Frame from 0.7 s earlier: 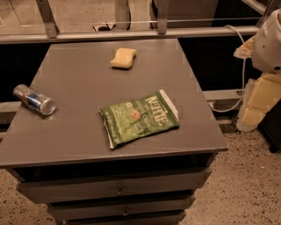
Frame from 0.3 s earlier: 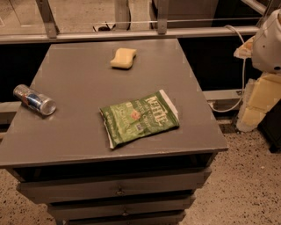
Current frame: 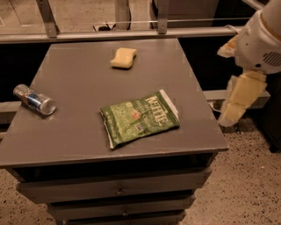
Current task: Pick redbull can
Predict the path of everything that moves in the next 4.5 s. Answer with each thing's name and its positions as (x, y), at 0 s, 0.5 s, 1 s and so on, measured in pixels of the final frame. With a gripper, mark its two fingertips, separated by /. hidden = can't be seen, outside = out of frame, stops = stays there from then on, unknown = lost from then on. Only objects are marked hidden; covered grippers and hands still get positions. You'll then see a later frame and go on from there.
robot gripper: (224, 123)/(219, 53) (168, 110)/(169, 48) (145, 105)/(148, 46) (130, 103)/(133, 46) (96, 99)/(104, 45) (63, 105)/(75, 56) (30, 111)/(47, 67) (19, 116)/(38, 77) (22, 113)/(35, 86) (29, 108)/(35, 92)

